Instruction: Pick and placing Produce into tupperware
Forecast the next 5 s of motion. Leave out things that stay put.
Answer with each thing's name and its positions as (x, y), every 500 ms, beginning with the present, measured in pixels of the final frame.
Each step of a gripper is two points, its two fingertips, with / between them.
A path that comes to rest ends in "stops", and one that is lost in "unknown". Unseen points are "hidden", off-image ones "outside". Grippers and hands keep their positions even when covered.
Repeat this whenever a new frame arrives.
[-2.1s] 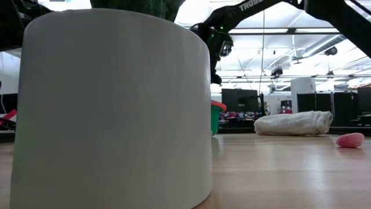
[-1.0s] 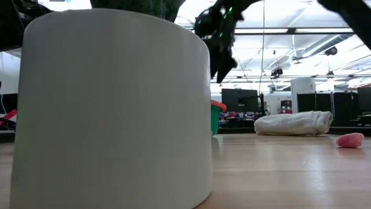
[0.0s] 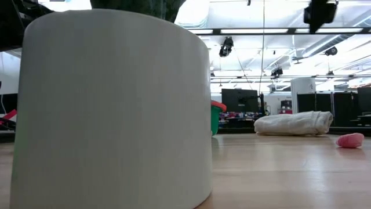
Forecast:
pink toy sweet potato: (350, 140) (350, 140) (350, 140) (350, 140) (350, 140) (350, 140) (348, 140) (347, 140) (339, 133) (308, 82) (278, 2)
robot's right gripper: (314, 18)/(312, 33) (331, 38)/(323, 49) (336, 70)/(325, 77) (342, 106)/(329, 112) (353, 129)/(341, 133) (359, 142)/(348, 145) (352, 143)/(347, 144) (350, 143)/(348, 144) (343, 137)/(340, 138) (307, 92)/(305, 95) outside

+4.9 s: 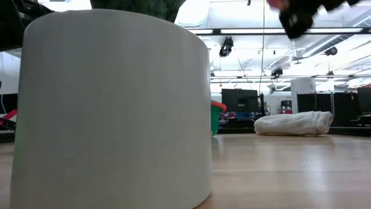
robot's right gripper: outside/(272, 6) outside outside outside outside (260, 14)/(263, 14) (267, 35)/(270, 34) (275, 58)/(278, 58) (269, 69)/(273, 69) (236, 78)/(239, 78) (208, 75)/(212, 74)

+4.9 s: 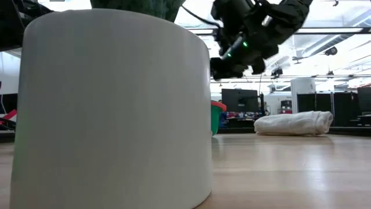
robot's right gripper: (215, 77)/(218, 77) (183, 71)/(186, 71) (187, 90)/(189, 90) (195, 94)/(197, 94) (196, 96)/(199, 96) (193, 89)/(197, 89) (203, 4)/(201, 12) outside/(251, 3) (282, 21)/(277, 26) (279, 31)/(271, 38) (257, 75)/(248, 83)

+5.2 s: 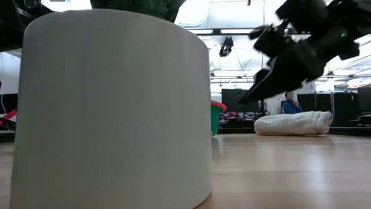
robot's right gripper: (248, 100)/(240, 103) (227, 131)/(222, 128) (209, 126)/(205, 124) (192, 134)/(191, 129) (188, 138)/(187, 132) (188, 138)/(187, 133) (188, 136)/(187, 133) (187, 135)/(187, 131) (185, 101)/(185, 100) (194, 45)/(195, 45) (213, 2)/(213, 5)

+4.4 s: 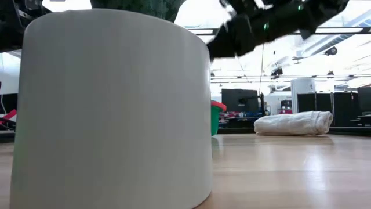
yellow toy lemon: hidden hidden (236, 9) (249, 33) (259, 53) (258, 49) (250, 30) (241, 11) (225, 25) (207, 46) hidden
robot's right gripper: (192, 59)/(193, 59) (209, 7)/(210, 9) (229, 10)/(229, 12) (244, 35)/(242, 37) (254, 56)/(252, 59) (252, 51)/(251, 57) (241, 31)/(239, 38) (235, 4)/(234, 10) (215, 16)/(214, 19) (195, 47)/(195, 49) (186, 85)/(188, 85)

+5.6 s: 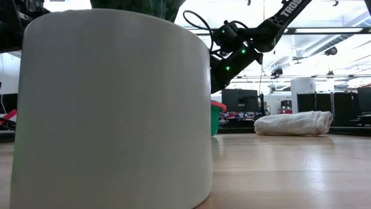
robot's right gripper: (195, 98)/(198, 97) (196, 99)/(200, 98) (196, 99)/(200, 98) (196, 99)/(200, 98) (195, 100)/(202, 98) (189, 83)/(196, 82) (203, 1)/(201, 13) outside (272, 14)/(259, 32) (292, 31)/(276, 49) (293, 34)/(277, 52)

